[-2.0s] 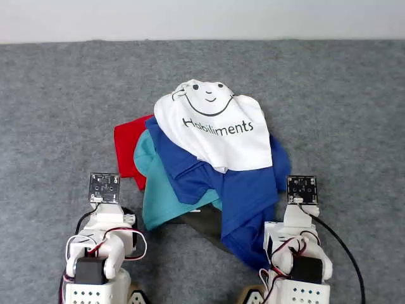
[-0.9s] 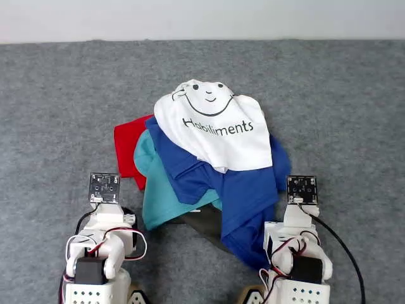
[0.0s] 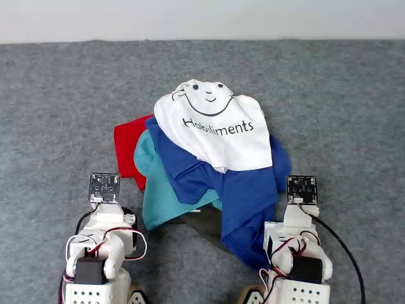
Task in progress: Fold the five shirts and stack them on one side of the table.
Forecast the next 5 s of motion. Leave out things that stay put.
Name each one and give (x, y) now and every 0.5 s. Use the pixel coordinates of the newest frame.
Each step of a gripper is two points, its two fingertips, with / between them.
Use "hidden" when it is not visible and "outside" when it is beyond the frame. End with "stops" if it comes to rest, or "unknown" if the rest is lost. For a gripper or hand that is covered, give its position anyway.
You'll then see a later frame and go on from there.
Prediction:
white printed shirt: (214, 125) (214, 125) (214, 125) (214, 125) (214, 125) (213, 125) (209, 124) (189, 117) (181, 115) stops
blue shirt: (226, 181) (226, 181) (226, 181) (226, 181) (226, 181) (225, 182) (210, 179) (103, 133) (34, 146) (26, 177) (32, 176)
teal shirt: (176, 180) (176, 180) (176, 180) (176, 180) (176, 180) (174, 179) (158, 173) (61, 148) (2, 144) hidden (16, 208)
dark olive shirt: (204, 212) (204, 212) (204, 212) (204, 212) (204, 212) (201, 209) (187, 200) (114, 184) (73, 182) hidden hidden
red shirt: (151, 149) (151, 149) (151, 149) (151, 149) (151, 149) (151, 149) (150, 149) (144, 147) (140, 146) stops
left gripper: (124, 212)/(119, 212) (125, 209)/(120, 208) (115, 168)/(110, 166) (148, 186)/(128, 170) (184, 193)/(160, 168) (187, 183)/(170, 165) (164, 163)/(159, 158) (64, 121)/(58, 117) outside outside outside

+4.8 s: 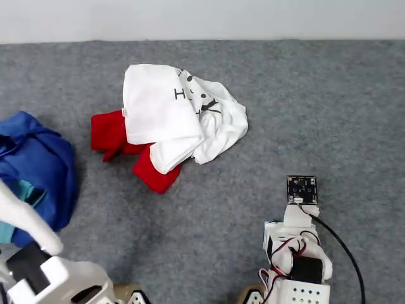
red shirt: (140, 146) (140, 146) (140, 146) (140, 141) (119, 111) (49, 99) (31, 126) (38, 130) stops
left gripper: outside (134, 165)/(109, 143) (146, 176)/(126, 154) (153, 175)/(140, 158) (99, 110)/(94, 107) outside outside outside outside (9, 206)/(4, 209) (9, 206)/(4, 209)
right gripper: (278, 225)/(283, 225) (278, 225)/(283, 225) (278, 225)/(283, 225) (278, 225)/(283, 225) (278, 225)/(283, 225) (278, 225)/(283, 225) (278, 225)/(283, 225) (278, 225)/(283, 225) (278, 225)/(283, 225) (278, 225)/(283, 225) (267, 203)/(272, 202)

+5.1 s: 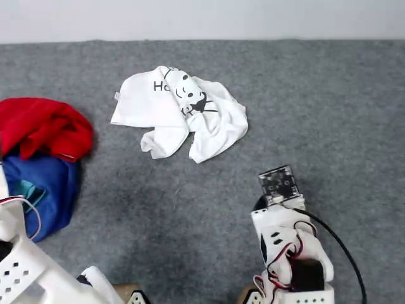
white printed shirt: (182, 112) (182, 112) (182, 112) (182, 112) (180, 111) (184, 116) (202, 132) (223, 139) (221, 140) (221, 140) (225, 138)
left gripper: (9, 206)/(4, 209) (13, 208)/(7, 211) (13, 208)/(7, 211) (13, 208)/(7, 211) (13, 208)/(7, 211) (16, 207)/(10, 210) (39, 212)/(33, 214) (65, 236)/(58, 236) (95, 223)/(85, 219) (186, 197)/(167, 180) (200, 180)/(185, 165)
right gripper: (264, 198)/(269, 196) (252, 187)/(258, 183) (214, 161)/(231, 144) (194, 153)/(214, 134) (207, 145)/(217, 135) (233, 137)/(238, 133) (286, 141)/(290, 136) (321, 146)/(325, 141) (311, 144)/(315, 140) (308, 150)/(312, 145) (311, 149)/(315, 145)

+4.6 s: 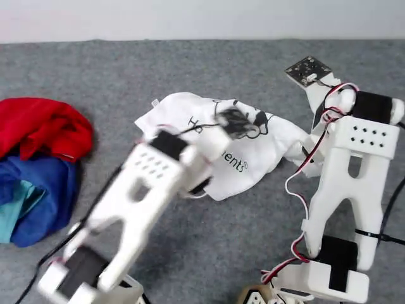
white printed shirt: (221, 140) (226, 137) (231, 135) (235, 133) (199, 155) (197, 176) (197, 176) (197, 171) (194, 162) stops
left gripper: (204, 191)/(184, 172) (199, 177)/(185, 163) (195, 162)/(186, 154) (178, 144)/(174, 140) (127, 181)/(122, 176) (146, 187)/(130, 172) (159, 201)/(144, 185) (168, 157)/(163, 152) (159, 133)/(147, 122) (173, 165)/(156, 146) (183, 221)/(167, 198)
right gripper: (308, 151)/(311, 146) (312, 149)/(316, 145) (317, 147)/(321, 143) (324, 146)/(328, 142) (276, 166)/(280, 161) (266, 190)/(270, 186) (263, 193)/(268, 188) (263, 193)/(268, 188) (263, 191)/(268, 187) (263, 191)/(268, 187) (271, 189)/(275, 184)

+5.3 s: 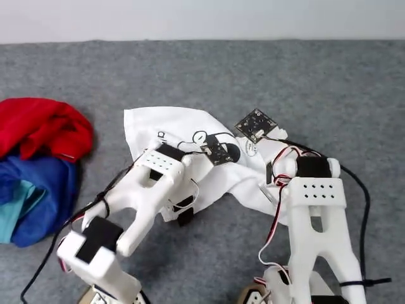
white printed shirt: (194, 162) (194, 162) (191, 171) (188, 181) (187, 186) (186, 181) (184, 171) (182, 164) stops
left gripper: (184, 225)/(168, 201) (177, 210)/(173, 206) (118, 187)/(114, 182) (90, 181)/(86, 176) (87, 183)/(84, 179) (87, 181)/(84, 176) (85, 177)/(81, 172) (83, 174)/(80, 169) stops
right gripper: (271, 189)/(275, 184) (271, 189)/(275, 184) (264, 207)/(274, 194) (248, 219)/(262, 201) (228, 235)/(244, 216) (218, 228)/(232, 212) (214, 200)/(223, 191) (211, 183)/(217, 176) (208, 209)/(221, 190) (203, 226)/(216, 207) (202, 228)/(214, 211)

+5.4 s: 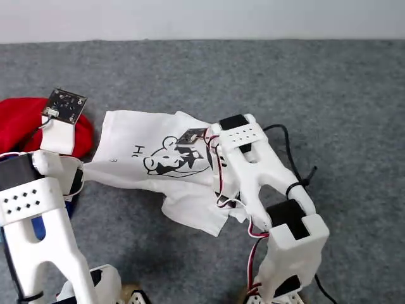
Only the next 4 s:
white printed shirt: (182, 165) (182, 165) (182, 165) (182, 165) (182, 165) (182, 164) (178, 159) (174, 149) (169, 138)
left gripper: (83, 174)/(80, 169) (83, 174)/(80, 169) (83, 174)/(80, 169) (83, 174)/(80, 169) (83, 174)/(80, 170) (84, 175)/(81, 171) (81, 170)/(78, 166) (75, 135)/(71, 131) (69, 92)/(63, 88)
right gripper: (229, 206)/(235, 196) (208, 213)/(221, 194) (204, 232)/(217, 213) (205, 237)/(218, 217) (208, 231)/(217, 218) (211, 226)/(215, 219) (213, 193)/(218, 188) (246, 122)/(251, 118) (286, 44)/(292, 40)

